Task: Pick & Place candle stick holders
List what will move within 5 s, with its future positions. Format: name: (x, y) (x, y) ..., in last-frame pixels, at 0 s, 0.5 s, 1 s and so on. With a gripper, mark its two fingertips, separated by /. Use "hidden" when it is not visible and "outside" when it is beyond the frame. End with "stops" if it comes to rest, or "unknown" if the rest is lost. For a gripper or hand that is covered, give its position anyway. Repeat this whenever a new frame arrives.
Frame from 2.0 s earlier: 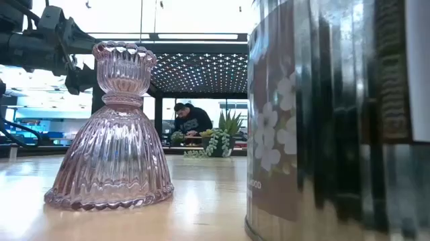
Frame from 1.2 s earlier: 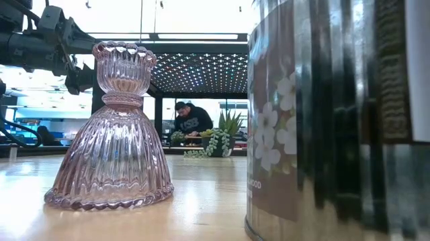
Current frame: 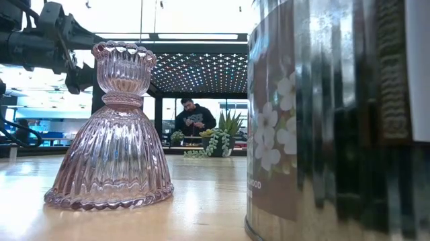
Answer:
robot's right gripper: (325, 54)/(323, 71) outside/(325, 26) outside outside outside outside outside outside outside outside outside

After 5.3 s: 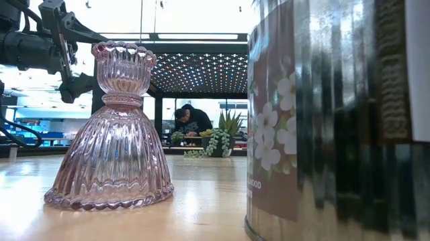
robot's left gripper: (115, 81)/(113, 45) (115, 81)/(113, 45) (115, 81)/(113, 45) (115, 81)/(113, 45) (115, 81)/(113, 45) (115, 81)/(113, 45) (115, 81)/(113, 45) (115, 81)/(113, 45) (115, 82)/(113, 47) (115, 89)/(116, 56) (115, 89)/(116, 56)

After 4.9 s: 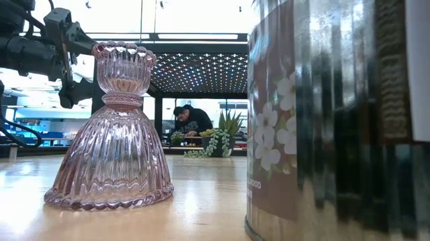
robot's right gripper: outside outside outside outside outside outside outside outside outside outside/(279, 4) outside/(285, 6)

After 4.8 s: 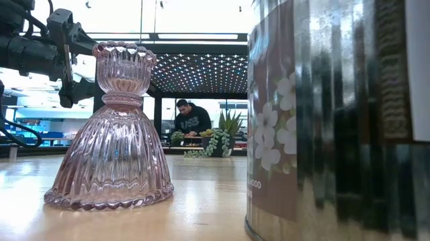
robot's right gripper: outside/(279, 6) (290, 10)/(290, 19) (285, 11)/(285, 21) (277, 19)/(278, 27) (274, 29)/(274, 36) outside/(290, 6) outside outside outside outside outside

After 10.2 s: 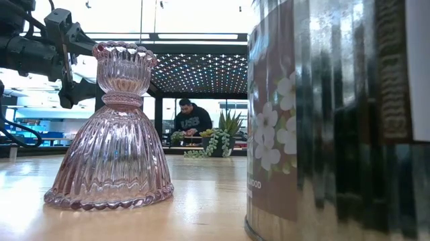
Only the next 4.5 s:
robot's right gripper: outside (305, 0)/(305, 5) (303, 3)/(302, 8) (304, 2)/(302, 15) outside/(301, 12) outside outside outside outside outside

